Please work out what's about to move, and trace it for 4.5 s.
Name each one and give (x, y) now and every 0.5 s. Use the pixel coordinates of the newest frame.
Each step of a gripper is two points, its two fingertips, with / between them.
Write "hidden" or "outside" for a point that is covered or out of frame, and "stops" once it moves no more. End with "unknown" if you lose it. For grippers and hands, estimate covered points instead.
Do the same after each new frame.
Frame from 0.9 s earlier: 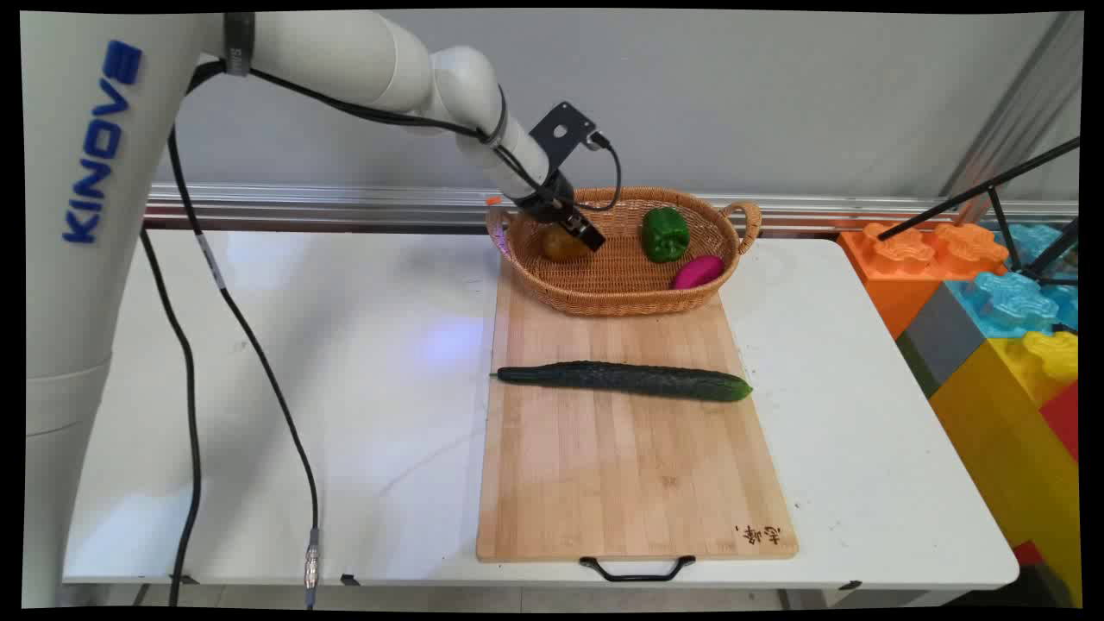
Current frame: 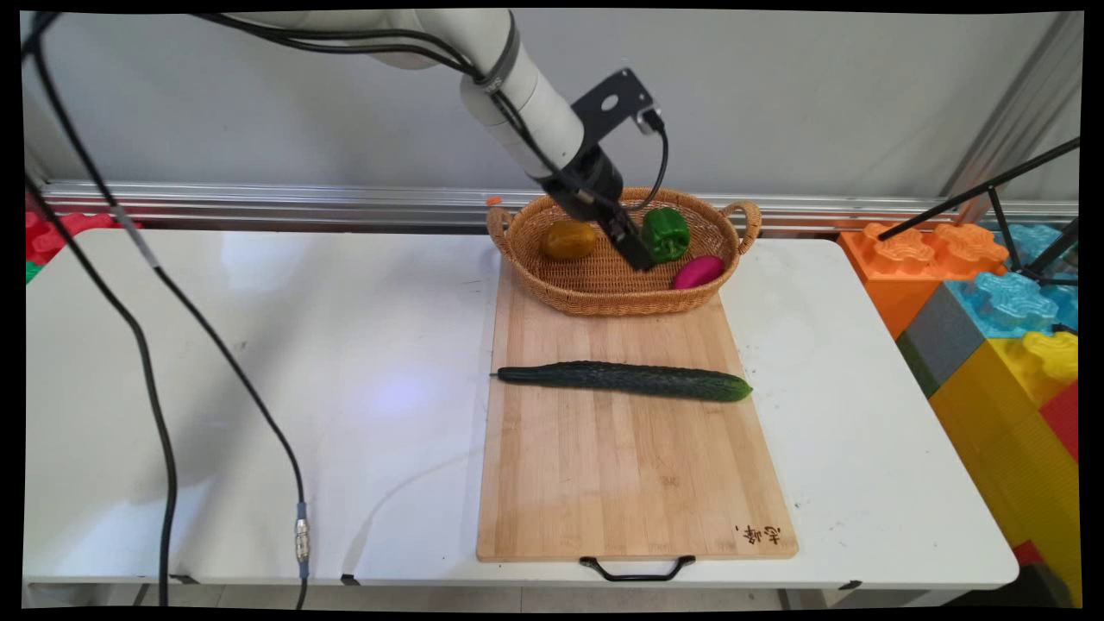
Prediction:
green cucumber: (624, 379) (624, 379) (624, 379) (624, 379) (625, 379) (637, 363) (681, 297) (678, 247) (666, 238) (659, 250)
robot gripper: (647, 267)/(628, 238) (632, 321)/(619, 286) (616, 374)/(610, 333) (618, 401)/(614, 357) (621, 392)/(620, 368) (630, 373)/(628, 353) (666, 309)/(663, 288) (664, 262)/(660, 242) (652, 252)/(647, 233) (648, 266)/(640, 242)

